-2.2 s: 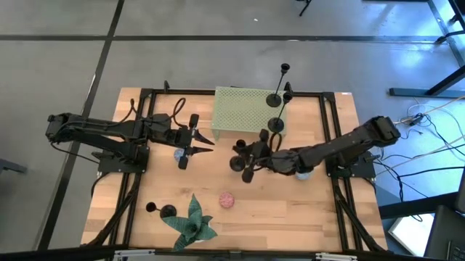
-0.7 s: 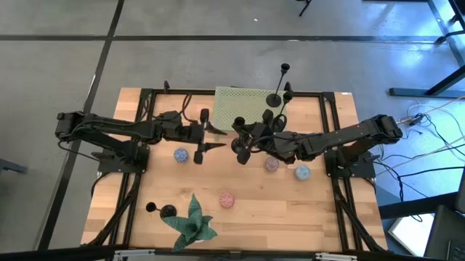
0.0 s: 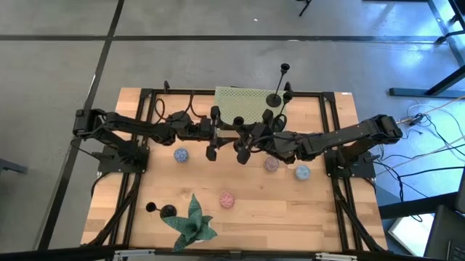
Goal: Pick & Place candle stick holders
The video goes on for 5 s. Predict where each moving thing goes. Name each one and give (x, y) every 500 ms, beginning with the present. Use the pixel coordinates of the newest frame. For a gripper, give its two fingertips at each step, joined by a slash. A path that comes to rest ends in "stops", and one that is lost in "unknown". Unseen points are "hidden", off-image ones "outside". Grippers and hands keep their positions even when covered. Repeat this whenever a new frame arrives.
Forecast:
black candlestick holder: (238, 135) (238, 133) (238, 131) (238, 124) (238, 116) (250, 97) (255, 86) (256, 84) (257, 85) stops
robot's left gripper: (239, 130)/(238, 138) (248, 132)/(248, 139) (248, 135)/(248, 136) (247, 136)/(247, 136) (244, 124)/(244, 125) (257, 94)/(257, 94) (262, 81)/(262, 82) (263, 81)/(263, 82) (262, 81)/(263, 84) (263, 80)/(265, 87) (255, 84)/(258, 92)
robot's right gripper: (233, 124)/(233, 123) (232, 123)/(233, 122) (232, 125)/(234, 121) (231, 136)/(237, 126) (258, 151)/(263, 137) (282, 154)/(283, 140) (294, 148)/(295, 134) stops

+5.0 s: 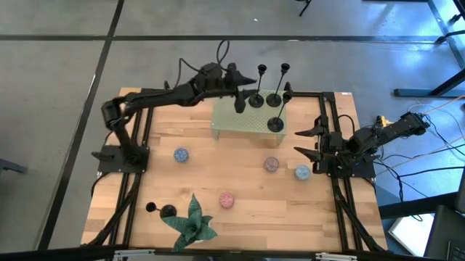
black candlestick holder: (162, 210) (162, 210) (162, 210) (162, 210) (162, 210) (162, 210) (162, 210) (162, 210) (164, 207) (180, 188) (206, 140)
robot's left gripper: (256, 82)/(259, 90) (216, 125)/(215, 133) (188, 155)/(187, 161) (167, 172)/(166, 178) (154, 183)/(153, 189) (156, 195)/(154, 201) (161, 204)/(159, 211) (165, 208)/(162, 214) (168, 207)/(168, 208) (178, 188)/(177, 189) (203, 138)/(203, 140)

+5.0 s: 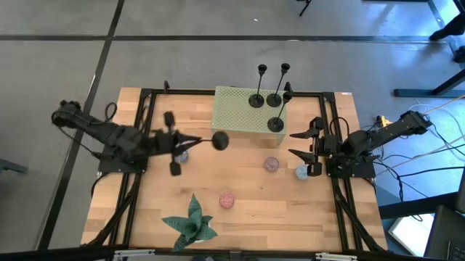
black candlestick holder: (206, 140) (238, 118) (243, 108) (244, 110) (252, 108) (257, 105) (256, 104) (256, 107) stops
robot's left gripper: (203, 138)/(203, 140) (235, 115)/(236, 116) (243, 105)/(243, 106) (245, 108)/(245, 109) (244, 107)/(245, 110) (244, 104)/(245, 109) (248, 111)/(249, 115) (251, 116)/(252, 120) (251, 117)/(251, 120) (249, 110)/(249, 114) (227, 116)/(227, 121)
robot's right gripper: (289, 150)/(290, 136) (289, 150)/(290, 136) (289, 150)/(290, 136) (289, 150)/(290, 136) (289, 150)/(290, 136) (289, 150)/(290, 136) (289, 150)/(290, 136) (289, 150)/(290, 136) (289, 150)/(290, 136) (288, 151)/(289, 137) (279, 163)/(279, 150)

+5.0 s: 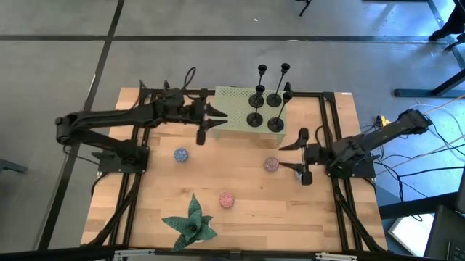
robot's left gripper: (227, 116)/(227, 121) (212, 122)/(212, 127) (205, 127)/(204, 133) (177, 134)/(180, 144) (177, 143)/(182, 153) (177, 149)/(182, 159) (179, 150)/(184, 160) (182, 145)/(185, 156) (181, 148)/(184, 160) stops
robot's right gripper: (279, 163)/(279, 150) (265, 174)/(264, 161) (266, 175)/(265, 162) (267, 174)/(266, 161) (266, 167)/(265, 154) stops

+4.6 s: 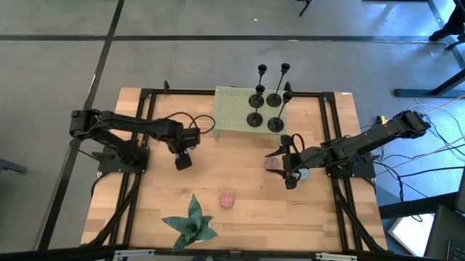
blue patterned candle tin: (181, 155) (181, 155) (181, 155) (182, 155) (182, 156) (183, 158) (183, 159) (183, 160) (182, 161) (188, 161) (196, 144)
robot's left gripper: (181, 149)/(185, 160) (181, 150)/(185, 161) (182, 148)/(186, 160) (183, 151)/(186, 162) (182, 150)/(187, 162) (182, 152)/(187, 165) (182, 154)/(187, 167) (183, 153)/(188, 166) (180, 155)/(185, 168) (185, 158)/(189, 169) (192, 145)/(197, 158)

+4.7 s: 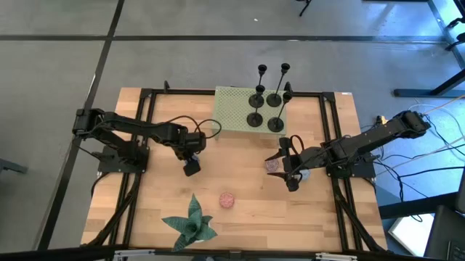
blue patterned candle tin: (191, 160) (200, 133) (208, 106) (218, 90) (226, 91) (229, 93) (231, 93) (232, 93) (234, 94) stops
robot's left gripper: (190, 157)/(195, 168) (197, 135)/(202, 147) (205, 107)/(214, 117) (215, 89)/(225, 96) (222, 91)/(233, 97) (225, 92)/(235, 97) (228, 93)/(237, 99) (229, 91)/(239, 98) (231, 94)/(240, 100) stops

